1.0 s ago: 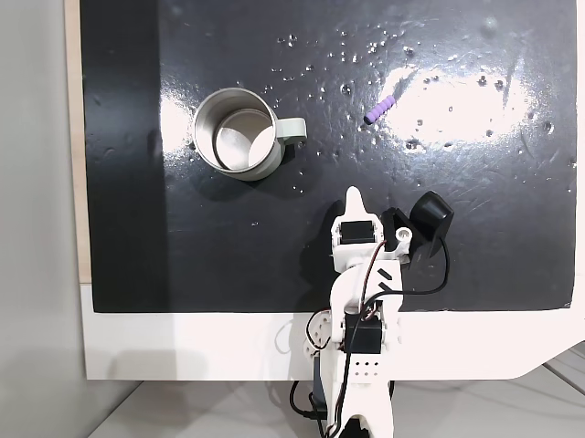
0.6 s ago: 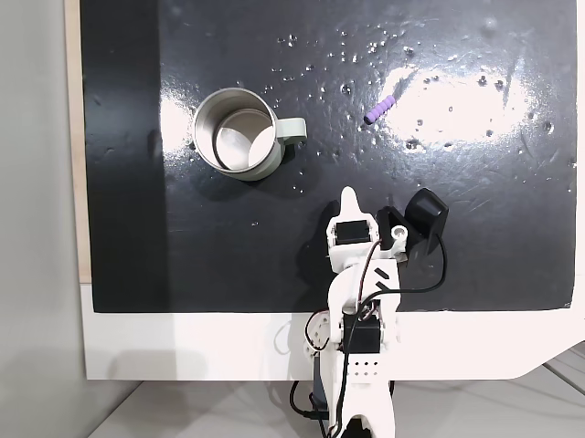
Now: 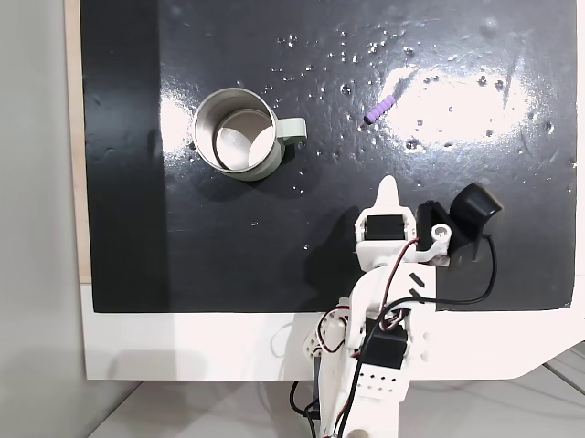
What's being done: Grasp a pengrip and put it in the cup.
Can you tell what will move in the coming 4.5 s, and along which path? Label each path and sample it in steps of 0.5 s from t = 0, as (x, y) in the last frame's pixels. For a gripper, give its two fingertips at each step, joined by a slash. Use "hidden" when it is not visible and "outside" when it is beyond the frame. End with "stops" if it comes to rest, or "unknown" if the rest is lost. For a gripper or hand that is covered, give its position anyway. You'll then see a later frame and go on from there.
gripper: (395, 180)/(395, 180) (414, 137)/(414, 134) (415, 112)/(411, 81) (381, 116)/(373, 88) (380, 117)/(377, 108) (380, 126)/(379, 125) (342, 114)/(341, 112) (242, 141)/(241, 140) (228, 147)/(213, 130) unknown

